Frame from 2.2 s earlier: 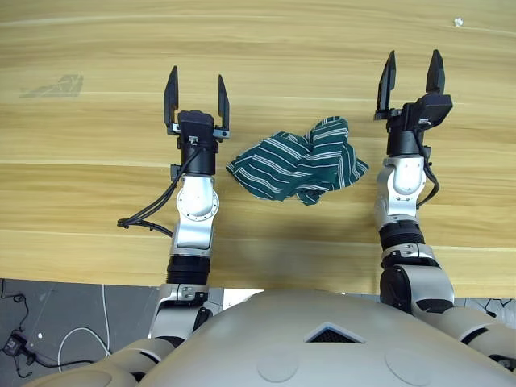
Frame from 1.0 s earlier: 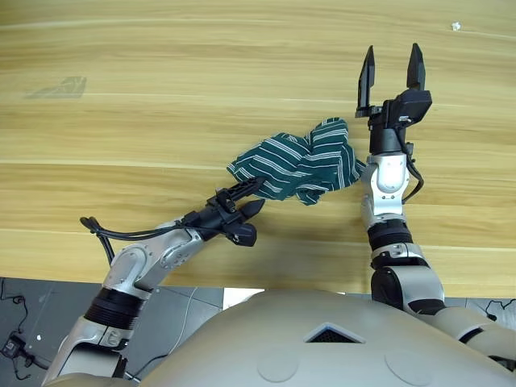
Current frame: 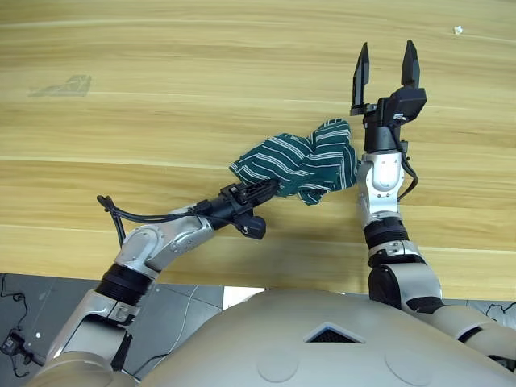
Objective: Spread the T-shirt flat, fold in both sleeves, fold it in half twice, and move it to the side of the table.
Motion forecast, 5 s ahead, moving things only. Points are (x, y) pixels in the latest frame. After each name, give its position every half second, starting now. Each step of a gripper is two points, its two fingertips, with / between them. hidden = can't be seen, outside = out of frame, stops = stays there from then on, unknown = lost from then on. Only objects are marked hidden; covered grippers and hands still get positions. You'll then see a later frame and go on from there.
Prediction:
left gripper: (278, 181)/(278, 187) (280, 180)/(280, 192) (281, 180)/(281, 196) (284, 180)/(283, 198) (282, 185)/(280, 197) (261, 198)/(261, 203) (257, 199)/(258, 208) (267, 194)/(265, 214) (280, 194)/(278, 205) (279, 194)/(278, 198) (275, 184)/(274, 188)
right gripper: (366, 42)/(410, 40) (363, 42)/(406, 39) (359, 41)/(403, 37) (357, 41)/(401, 36) (356, 41)/(401, 36) (353, 43)/(397, 37) (347, 44)/(391, 38) (340, 46)/(384, 37) (333, 48)/(377, 38) (333, 49)/(376, 38) (340, 67)/(384, 49)

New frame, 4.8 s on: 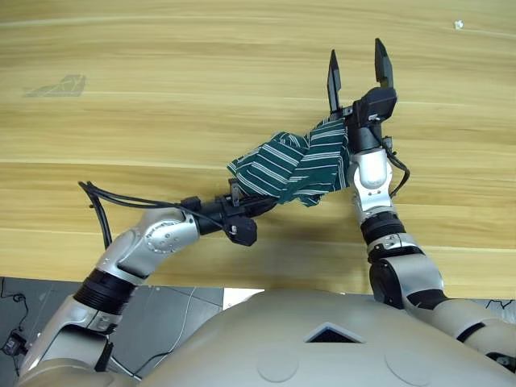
green striped T-shirt: (300, 163) (302, 161) (299, 140) (302, 140) (299, 141) (286, 129) (290, 117) (298, 72) (283, 35) (282, 82) (281, 132)
left gripper: (277, 198)/(277, 202) (271, 162)/(271, 167) (296, 61)/(297, 68) (310, 67)/(310, 75) (304, 71)/(305, 80) (265, 46)/(267, 54) (236, 43)/(237, 52) (227, 60)/(226, 72) outside outside (221, 178)/(220, 183)
right gripper: (334, 49)/(377, 38) (350, 94)/(393, 65) (304, 174)/(330, 149) (288, 190)/(310, 173) (296, 186)/(312, 173) (330, 171)/(337, 160) (385, 113)/(387, 104) (436, 41)/(438, 30) outside outside (360, 186)/(360, 182)

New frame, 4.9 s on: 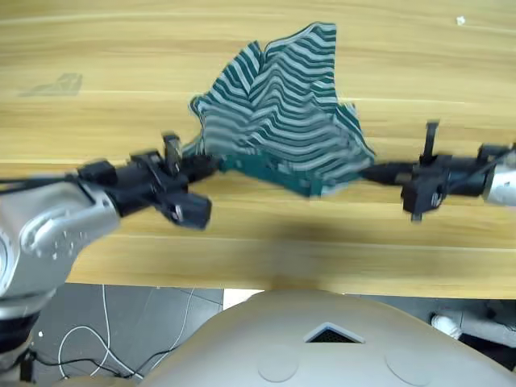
green striped T-shirt: (281, 119) (282, 181) (282, 181) (282, 181) (282, 181) (282, 181) (282, 181) (283, 181) (285, 180) (289, 180) (291, 183)
left gripper: (220, 160)/(219, 164) (227, 251)/(225, 256) (239, 259)/(230, 303) (135, 103)/(201, 134) (144, 137)/(193, 156) (153, 170)/(185, 177) (162, 203)/(177, 199) (166, 189)/(175, 188) (194, 188)/(198, 189) (237, 202)/(241, 204) (252, 214)/(254, 217)
right gripper: (360, 173)/(361, 169) (356, 237)/(356, 233) (381, 276)/(372, 248) (353, 116)/(374, 73) (386, 82)/(417, 49) (419, 48)/(461, 24) (451, 14)/(504, 0) (444, 17)/(496, 2) (438, 22)/(488, 5) (434, 27)/(482, 10) (433, 28)/(481, 11)

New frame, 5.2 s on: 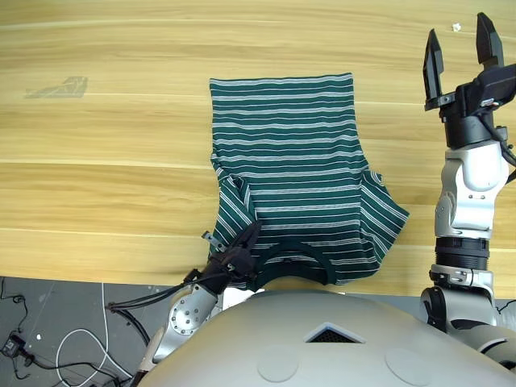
left gripper: (258, 221)/(260, 224) (260, 223)/(272, 237) (209, 122)/(235, 137) (46, 121)/(68, 112) (71, 132)/(90, 123) (93, 130)/(111, 122) (119, 132)/(139, 127) (130, 138)/(150, 133) (140, 135)/(162, 135) (151, 164)/(173, 188) (211, 239)/(208, 258)
right gripper: (433, 29)/(481, 12) (429, 32)/(476, 15) (413, 99)/(432, 94) (402, 222)/(408, 207) (399, 219)/(405, 209) (397, 214)/(400, 210) (352, 214)/(355, 209) (331, 229)/(334, 224) (339, 244)/(339, 216) (383, 186)/(399, 155) (379, 256)/(376, 238)

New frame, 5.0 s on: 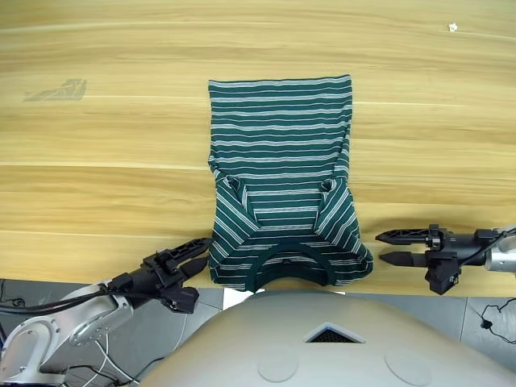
green striped T-shirt: (283, 184) (283, 184) (283, 183) (284, 182) (289, 186) (287, 144) (288, 132) (289, 129) (292, 129) (310, 138) (311, 145)
left gripper: (211, 239)/(208, 258) (218, 251)/(217, 262) (224, 256)/(223, 260) (217, 240)/(216, 244) (196, 203)/(194, 208) (200, 100)/(199, 107) (204, 72)/(209, 84) (185, 37)/(206, 57) (164, 12)/(199, 39) (160, 51)/(196, 74) (169, 77)/(202, 100)
right gripper: (379, 256)/(376, 238) (368, 255)/(366, 244) (361, 250)/(360, 243) (374, 232)/(369, 224) (395, 202)/(390, 193) (382, 109)/(380, 102) (374, 82)/(375, 72) (358, 92)/(364, 69) (346, 113)/(355, 76) (365, 154)/(365, 119) (358, 163)/(357, 126)

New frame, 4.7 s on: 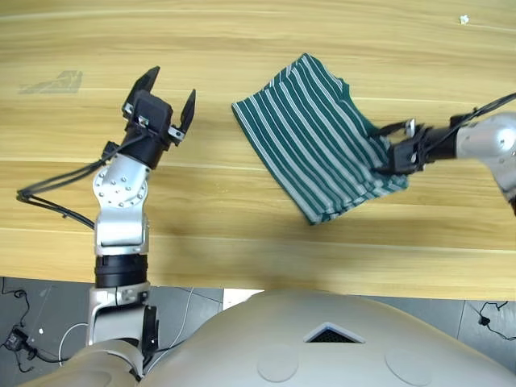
green striped T-shirt: (317, 142) (307, 147) (297, 152) (291, 155) (291, 155) (290, 155) (290, 155) (280, 162) (283, 190) (291, 198) (291, 180)
left gripper: (159, 66)/(194, 89) (175, 85)/(207, 108) (192, 103)/(220, 127) (213, 146)/(228, 168) (240, 185)/(237, 207) (247, 191)/(241, 208) (245, 203)/(242, 212) (235, 221)/(234, 226) (231, 249)/(231, 254) (223, 222)/(223, 228) (201, 135)/(211, 150)
right gripper: (373, 170)/(368, 135) (348, 159)/(350, 119) (324, 147)/(331, 103) (330, 166)/(336, 127) (348, 214)/(348, 189) (334, 225)/(330, 204) (326, 224)/(323, 214) (336, 216)/(333, 210) (360, 229)/(357, 222) (360, 204)/(359, 197) (352, 162)/(355, 147)

